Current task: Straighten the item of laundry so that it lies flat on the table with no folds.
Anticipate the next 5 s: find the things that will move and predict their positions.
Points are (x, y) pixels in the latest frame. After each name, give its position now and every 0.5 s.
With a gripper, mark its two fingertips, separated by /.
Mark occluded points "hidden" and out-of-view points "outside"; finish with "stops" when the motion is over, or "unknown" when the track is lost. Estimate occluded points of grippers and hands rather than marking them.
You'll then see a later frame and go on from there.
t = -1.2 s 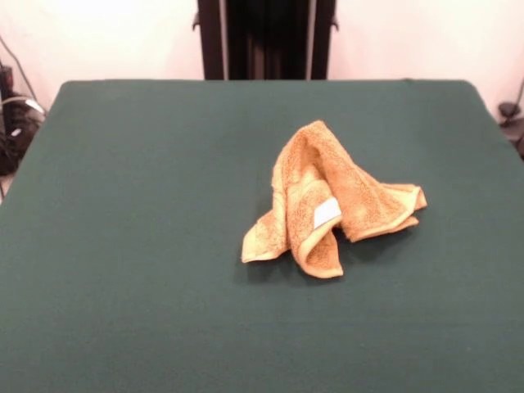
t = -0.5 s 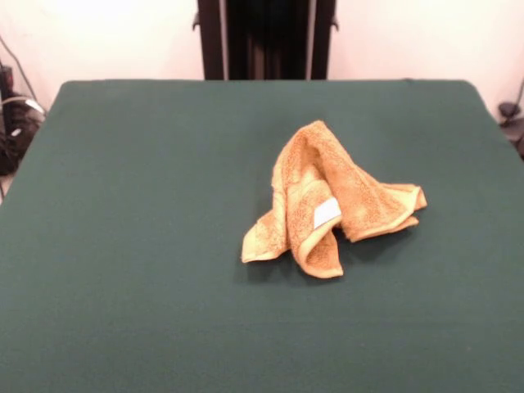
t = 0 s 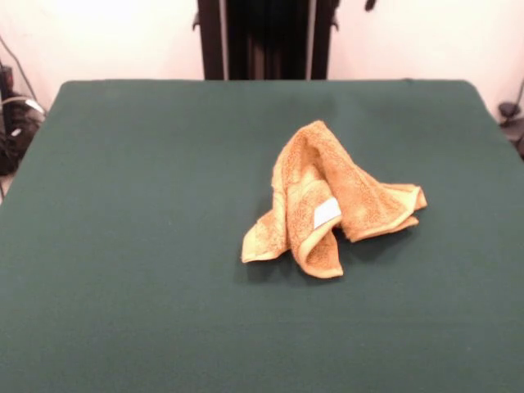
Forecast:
gripper: (365, 9)/(340, 6) (355, 37)/(332, 35) (345, 48)/(324, 46) (325, 45)/(305, 42) (315, 52)/(296, 47) (311, 81)/(291, 75) (309, 91)/(290, 85) (309, 92)/(290, 85) (312, 88)/(293, 81) (329, 73)/(309, 65) (341, 61)/(320, 53)

